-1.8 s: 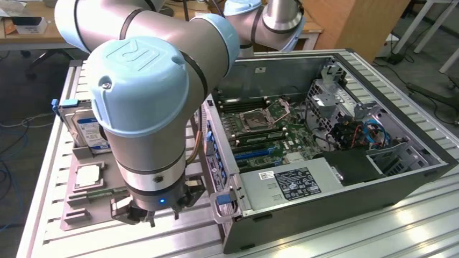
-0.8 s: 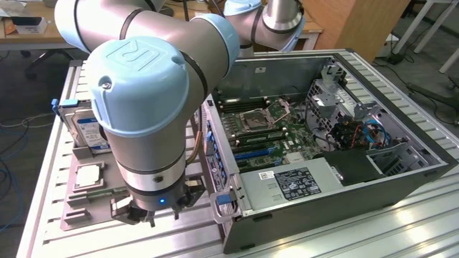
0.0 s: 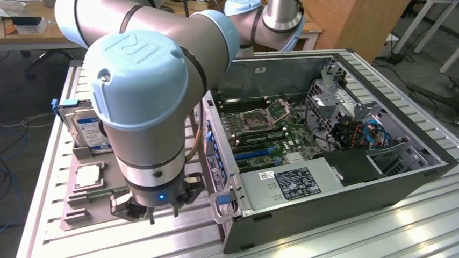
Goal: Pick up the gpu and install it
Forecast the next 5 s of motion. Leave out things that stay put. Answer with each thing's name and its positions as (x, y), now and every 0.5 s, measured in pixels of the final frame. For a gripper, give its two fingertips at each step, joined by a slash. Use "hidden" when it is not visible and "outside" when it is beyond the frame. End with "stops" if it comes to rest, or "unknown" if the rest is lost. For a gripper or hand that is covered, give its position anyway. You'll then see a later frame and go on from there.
gripper: (175, 215)/(154, 221) (174, 210)/(153, 217) (174, 212)/(153, 219) (174, 212)/(152, 219) (174, 212)/(152, 217) (174, 211)/(153, 217) (174, 211)/(153, 216) (177, 207)/(156, 213) (178, 203)/(157, 209) (177, 197)/(156, 203) (176, 194)/(156, 200)

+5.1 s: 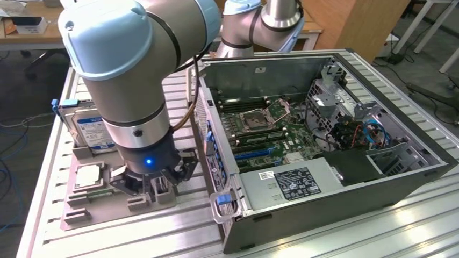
gripper: (175, 194)/(155, 200) (172, 191)/(152, 197) (171, 186)/(151, 191) (170, 180)/(150, 185) (169, 173)/(150, 178) (168, 169)/(149, 174) (166, 163)/(148, 167) stops

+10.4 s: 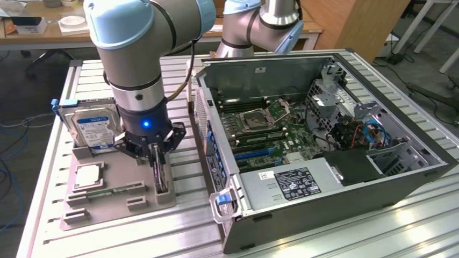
graphics card: (159, 166) (159, 166) (159, 166) (158, 166) (158, 165) (158, 164) (157, 158) (155, 151) (154, 143) (152, 135) (151, 126)
gripper: (163, 163)/(153, 165) (163, 163)/(153, 165) (162, 163)/(154, 165) (162, 163)/(154, 165) (162, 163)/(154, 165) (161, 161)/(153, 163) (160, 156)/(152, 157) (159, 149)/(151, 151) (158, 142)/(149, 144) (157, 135)/(148, 137) (156, 127)/(146, 129)

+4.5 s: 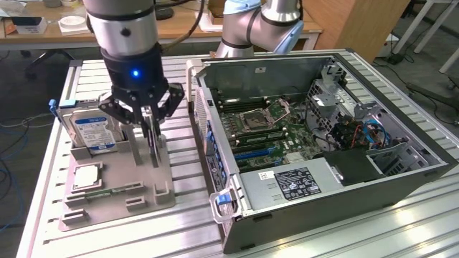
graphics card: (152, 135) (151, 126) (149, 119) (148, 111) (146, 102) (144, 93) (143, 87) (147, 86) (156, 85) (167, 85) (178, 84)
gripper: (157, 135)/(148, 137) (156, 127)/(146, 129) (154, 120)/(145, 121) (153, 113)/(143, 115) (152, 105)/(141, 106) (150, 94)/(139, 96) (150, 90)/(139, 92) (153, 90)/(142, 91) (162, 89)/(151, 90) (172, 88)/(161, 90) (182, 87)/(171, 89)

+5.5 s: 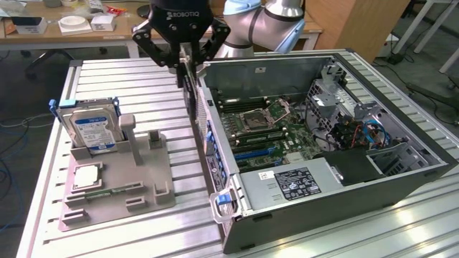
graphics card: (189, 83) (198, 83) (208, 82) (218, 82) (226, 81) (234, 81) (242, 80) (251, 80) (261, 79) (270, 79) (280, 78)
gripper: (191, 86)/(181, 88) (200, 85)/(190, 87) (209, 85)/(199, 86) (217, 84)/(207, 85) (224, 83)/(215, 84) (231, 83)/(222, 84) (239, 82)/(230, 83) (247, 81)/(238, 82) (256, 80)/(247, 81) (265, 79)/(256, 81) (274, 79)/(265, 80)

